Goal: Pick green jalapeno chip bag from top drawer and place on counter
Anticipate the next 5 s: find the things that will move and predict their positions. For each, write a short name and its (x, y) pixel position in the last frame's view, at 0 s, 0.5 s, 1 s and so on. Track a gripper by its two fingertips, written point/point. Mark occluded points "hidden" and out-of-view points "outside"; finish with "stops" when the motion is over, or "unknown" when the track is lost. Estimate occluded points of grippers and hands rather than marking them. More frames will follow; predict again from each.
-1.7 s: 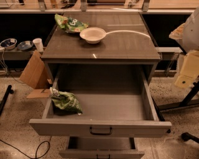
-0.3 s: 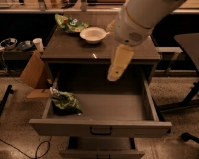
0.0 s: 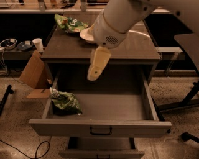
green jalapeno chip bag: (66, 101) (66, 101) (66, 101) (66, 101) (66, 101) (66, 101) (66, 101) (66, 101) (69, 99) (76, 92) (88, 82)
robot gripper: (91, 79)/(90, 74) (78, 88)/(77, 82) (65, 93)/(65, 87) (52, 97)/(53, 91) (39, 101)/(40, 94) (42, 103)/(44, 97) (50, 107)/(51, 100) (59, 106)/(59, 100) (65, 98)/(64, 94) (73, 87)/(72, 84) (86, 76)/(85, 72)

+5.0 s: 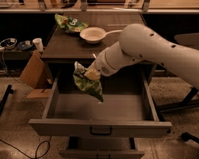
green jalapeno chip bag: (88, 82) (104, 71) (116, 56) (116, 37) (108, 28) (100, 28) (98, 40) (103, 44) (110, 45) (116, 47) (120, 48)
robot gripper: (86, 76)/(85, 72) (100, 63)/(99, 60) (110, 47)/(110, 43) (109, 28)/(110, 25) (102, 18)/(104, 16) (94, 18)/(98, 17) (95, 30)/(99, 29) (100, 34)/(104, 33) (108, 36)/(112, 35) (114, 37)/(118, 36) (117, 37)/(121, 36)

